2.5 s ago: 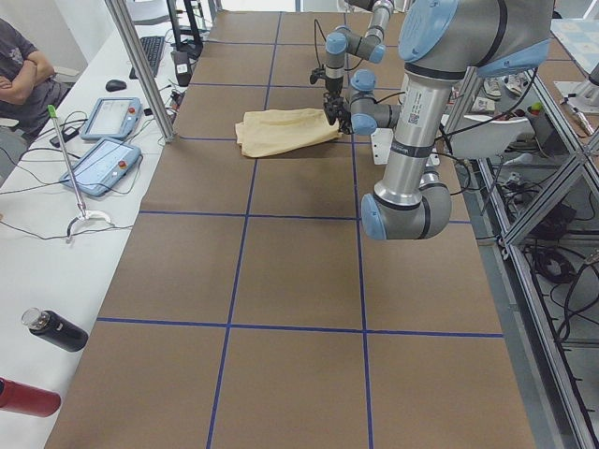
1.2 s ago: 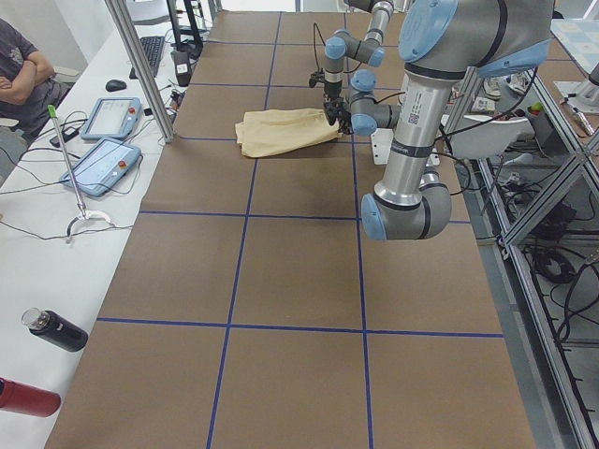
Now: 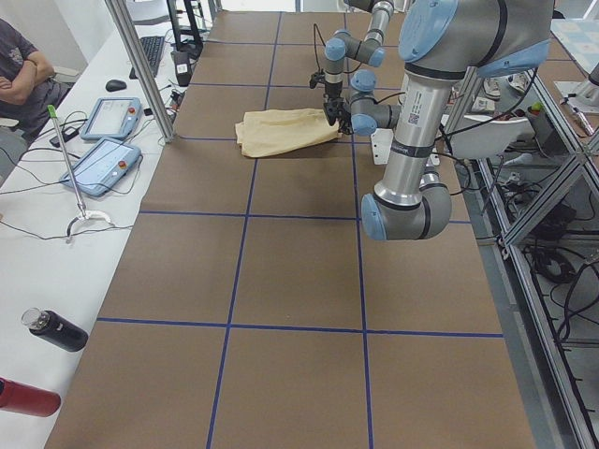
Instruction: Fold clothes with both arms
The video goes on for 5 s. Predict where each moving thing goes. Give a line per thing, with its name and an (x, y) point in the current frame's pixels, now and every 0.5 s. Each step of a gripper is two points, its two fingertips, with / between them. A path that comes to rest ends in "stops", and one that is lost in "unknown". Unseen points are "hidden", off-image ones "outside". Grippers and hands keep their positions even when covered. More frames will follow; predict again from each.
pale yellow garment: (285, 131) (286, 131) (287, 131) (288, 131) (290, 131) (295, 131) (300, 132) (300, 132) (293, 133) (288, 133) (285, 133)
robot's left gripper: (340, 131)/(340, 131) (340, 131)/(340, 131) (340, 131)/(340, 131) (340, 131)/(340, 130) (345, 131)/(345, 131) (363, 132)/(363, 131) (359, 131)/(359, 130) (332, 125)/(332, 125) (307, 122)/(307, 121) (287, 127)/(287, 126) (274, 132)/(274, 131)
robot's right gripper: (330, 118)/(335, 110) (331, 118)/(334, 112) (332, 116)/(332, 115) (332, 114)/(332, 114) (337, 111)/(337, 110) (351, 109)/(351, 109) (349, 106)/(349, 106) (328, 92)/(328, 92) (303, 91)/(303, 91) (283, 93)/(284, 93) (273, 101)/(273, 101)

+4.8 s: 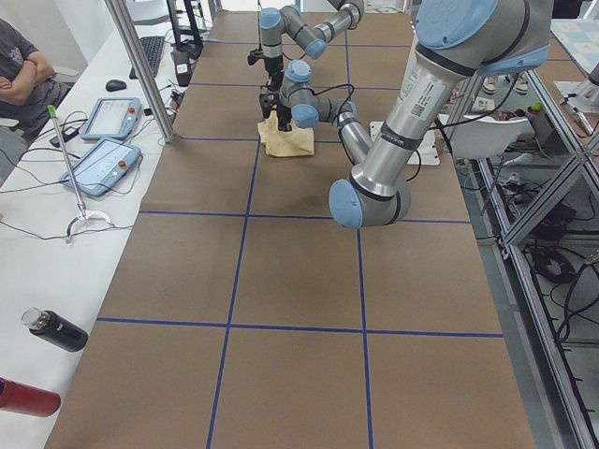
robot's left gripper: (280, 130)/(279, 130) (270, 134)/(270, 133) (266, 138)/(263, 127) (265, 142)/(261, 123) stops
robot's right gripper: (277, 98)/(277, 98) (269, 104)/(269, 104) (260, 102)/(264, 98) (263, 102)/(269, 93) (282, 122)/(285, 111) (282, 130)/(283, 117) (272, 134)/(273, 121) (252, 131)/(254, 118) (249, 127)/(251, 114) (270, 132)/(271, 118) (278, 135)/(278, 120)

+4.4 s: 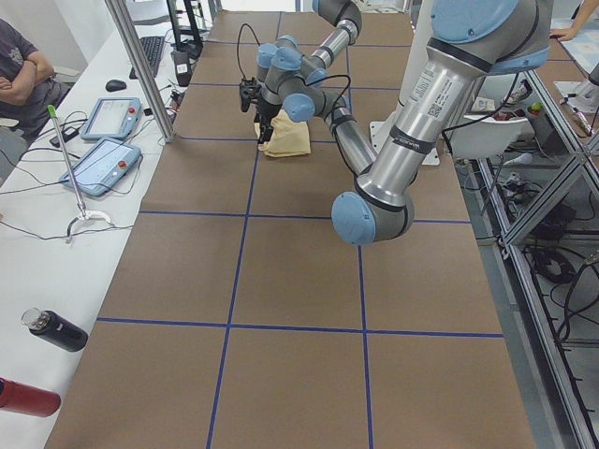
robot's left gripper: (260, 143)/(257, 123) (260, 143)/(257, 123) (260, 143)/(257, 123) (260, 143)/(256, 123) (258, 143)/(255, 124) (258, 144)/(255, 125) (259, 144)/(256, 125) (259, 144)/(255, 125) (257, 144)/(255, 124) (242, 158)/(246, 138) (215, 187)/(227, 167)
robot's right gripper: (264, 129)/(265, 115) (277, 135)/(278, 120) (272, 136)/(272, 122) (259, 138)/(259, 124) (254, 137)/(254, 123) (261, 131)/(262, 117) (263, 130)/(264, 115) (256, 132)/(256, 118) (245, 123)/(245, 109) (235, 89)/(235, 77) (238, 45)/(235, 35)

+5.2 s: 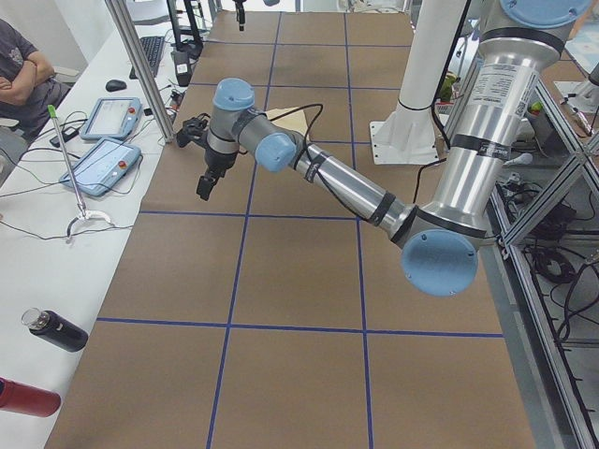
robot's left gripper: (206, 197)/(221, 177) (204, 226)/(221, 203) (243, 273)/(257, 247) (275, 312)/(285, 283) (247, 317)/(256, 286) (228, 325)/(242, 293) (256, 325)/(267, 292) (266, 325)/(275, 292) stops
robot's right gripper: (241, 32)/(239, 23) (253, 24)/(251, 14) (270, 15)/(270, 7) (286, 10)/(288, 2) (288, 7)/outside (291, 7)/outside (292, 7)/(295, 1) (294, 8)/(297, 1) (300, 10)/(301, 3) stops

